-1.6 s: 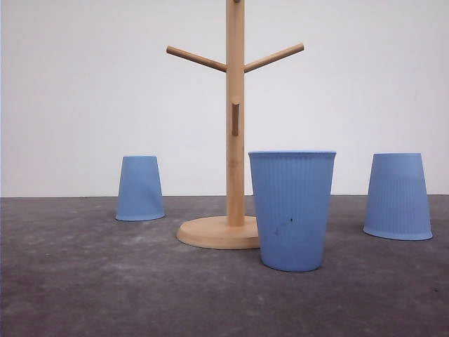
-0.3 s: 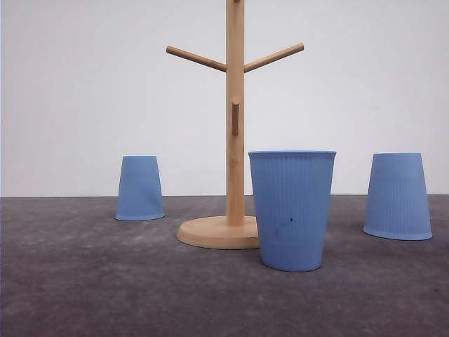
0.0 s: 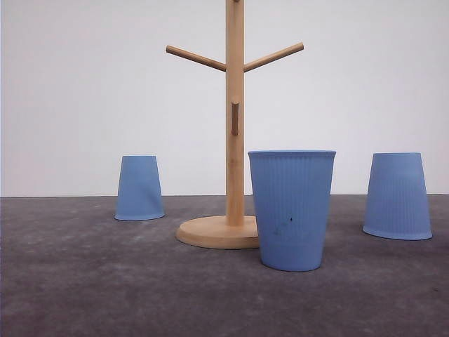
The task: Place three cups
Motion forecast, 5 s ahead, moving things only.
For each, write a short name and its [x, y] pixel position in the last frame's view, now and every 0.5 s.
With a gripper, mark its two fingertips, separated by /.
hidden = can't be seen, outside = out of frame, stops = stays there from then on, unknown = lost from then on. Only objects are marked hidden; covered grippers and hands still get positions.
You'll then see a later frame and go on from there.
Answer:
blue ribbed cup: [140, 189] [140, 189] [140, 189] [140, 189] [140, 189] [140, 188] [137, 179] [115, 129] [102, 57] [113, 50] [124, 39]
robot's left gripper: outside outside outside/[31, 34] [85, 111]/[123, 98] [121, 145]/[153, 136] [130, 182]/[161, 175] [128, 186]/[158, 180] [104, 131]/[125, 122] [90, 52]/[110, 35] [99, 67]/[110, 41] [115, 48]/[122, 19]
robot's right gripper: outside [411, 74]/[419, 77] [401, 68]/[423, 78] [397, 64]/[419, 75] [394, 63]/[415, 73] stops

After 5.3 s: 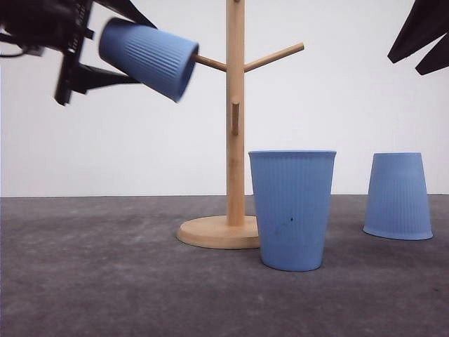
blue ribbed cup: [149, 59] [173, 73] [176, 75] stops
blue ribbed cup: [398, 197] [398, 197] [398, 197] [398, 197] [398, 197] [398, 197] [398, 197] [405, 194] [409, 126] [391, 61] [346, 47]
robot's left gripper: [144, 72]/[152, 44] [158, 90]/[171, 46] [167, 92]/[180, 40] [123, 81]/[151, 28] [38, 116]/[75, 83] [38, 114]/[74, 80] [34, 114]/[71, 82] stops
robot's right gripper: [393, 60]/[413, 71] [393, 60]/[413, 71] [392, 60]/[413, 71] [392, 60]/[413, 71] [409, 60]/[442, 75] [379, 98]/[419, 109] [369, 175]/[408, 182] [390, 193]/[414, 198] [411, 121]/[434, 135] [394, 17]/[404, 44] [339, 19]/[346, 45]

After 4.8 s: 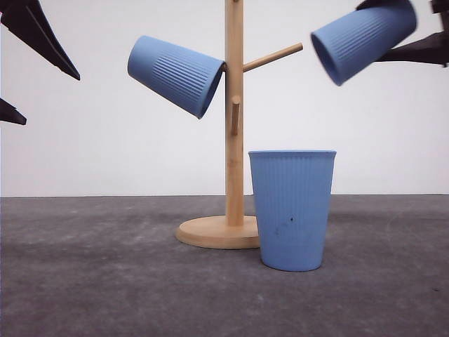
blue ribbed cup: [363, 40] [319, 56] [290, 71] [290, 75] [290, 74] [290, 74] hidden hidden [290, 74] stops
blue ribbed cup: [292, 209] [292, 209] [292, 209] [292, 209] [294, 209] [283, 188] [245, 128] [210, 76] [197, 60] [193, 52] [195, 55]
robot's left gripper: [30, 114]/[68, 84] [30, 114]/[68, 84] [30, 114]/[68, 84] [30, 114]/[68, 84] [30, 114]/[68, 84] [32, 117]/[70, 84] [75, 117]/[108, 35] [189, 120]/[194, 14] [228, 101]/outside [226, 75]/[224, 6] [224, 107]/[241, 50]
robot's right gripper: [363, 20]/[371, 46] [307, 36]/[314, 62] [287, 52]/[304, 92] [322, 71]/[346, 111] [300, 130]/[331, 158] [333, 200]/[333, 200] [278, 148]/[278, 148] [235, 115]/[235, 115] [224, 91]/[224, 91] [233, 71]/[245, 109] [311, 103]/[321, 129]

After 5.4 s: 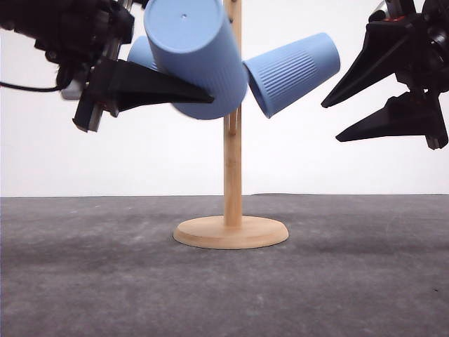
blue ribbed cup: [196, 56] [208, 77] [216, 123] [222, 129] [233, 127] [242, 127] [247, 127] [245, 127] [234, 131] [229, 133] [229, 133]
robot's left gripper: [215, 82]/[222, 47] [224, 100]/[226, 72] [229, 144]/[232, 116] [224, 151]/[229, 101] [225, 150]/[230, 99] [221, 144]/[225, 105] [221, 141]/[224, 106] [225, 137]/[230, 99] [188, 129]/[202, 91] [60, 138]/[83, 112] [19, 97]/[28, 93]
robot's right gripper: [325, 111]/[335, 135] [324, 110]/[334, 134] [324, 110]/[334, 134] [324, 110]/[334, 134] [324, 111]/[335, 134] [323, 111]/[334, 135] [298, 103]/[309, 129] [304, 107]/[315, 134] [306, 108]/[317, 135] [329, 146]/[345, 168] [365, 171]/[382, 175]

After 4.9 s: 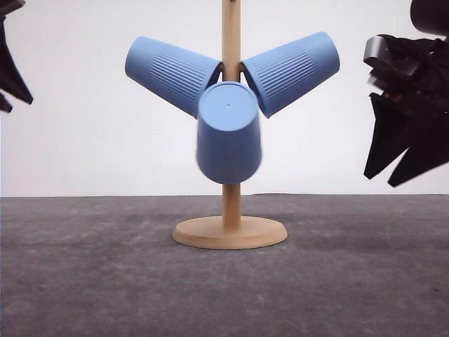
robot's left gripper: [15, 104]/[25, 100] [21, 93]/[31, 89] [22, 86]/[22, 86] outside outside stops
robot's right gripper: [368, 178]/[386, 185] [364, 156]/[365, 156] [356, 143]/[357, 143] [345, 119]/[346, 119] [339, 98]/[340, 98] [338, 91]/[339, 91] outside outside stops

